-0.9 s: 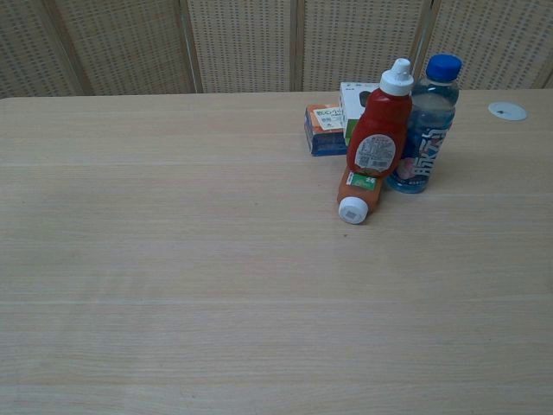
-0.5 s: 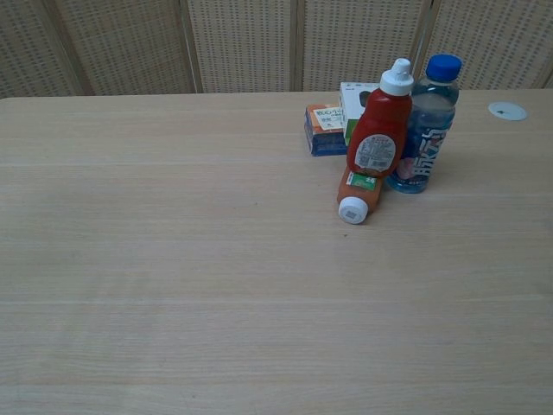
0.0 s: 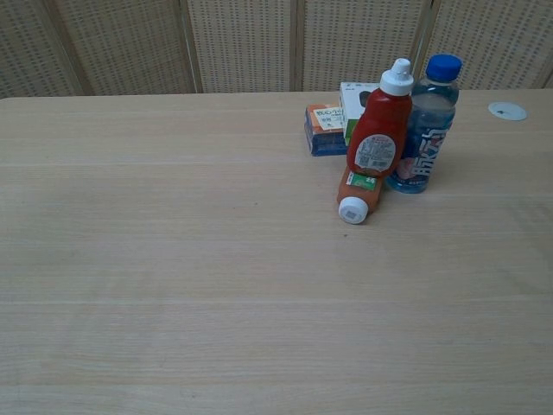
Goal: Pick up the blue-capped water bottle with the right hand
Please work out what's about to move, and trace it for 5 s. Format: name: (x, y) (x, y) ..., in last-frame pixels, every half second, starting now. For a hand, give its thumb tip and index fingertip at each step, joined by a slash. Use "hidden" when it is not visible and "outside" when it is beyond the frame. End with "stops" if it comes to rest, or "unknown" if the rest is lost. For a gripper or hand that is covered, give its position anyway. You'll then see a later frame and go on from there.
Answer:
blue-capped water bottle: (424, 128) (424, 128) (424, 128) (424, 128) (424, 128) (423, 127) (424, 126) (424, 126) (422, 126) (436, 130) (461, 114)
red ketchup bottle: (380, 126) (380, 126) (380, 126) (380, 126) (380, 126) (384, 126) (389, 128) (388, 128) (386, 128) (397, 134) (417, 145)
robot hand: outside (504, 89)/(501, 56) (484, 97)/(482, 66) (457, 108)/(457, 80) (438, 114)/(439, 87) (436, 125)/(435, 87) (445, 137)/(442, 80) (438, 132)/(433, 72) (420, 132)/(419, 74) (425, 131)/(421, 80) (448, 110)/(439, 68)

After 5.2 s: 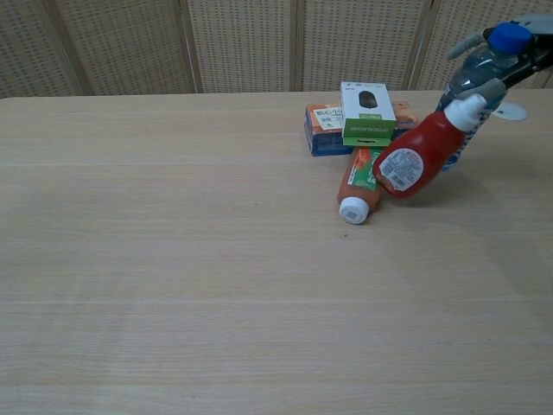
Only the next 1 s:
blue-capped water bottle: (471, 101) (475, 62) (475, 11)
red ketchup bottle: (425, 150) (470, 185) (479, 193)
robot hand: (458, 98)/(448, 57) (469, 58)/(457, 12) outside

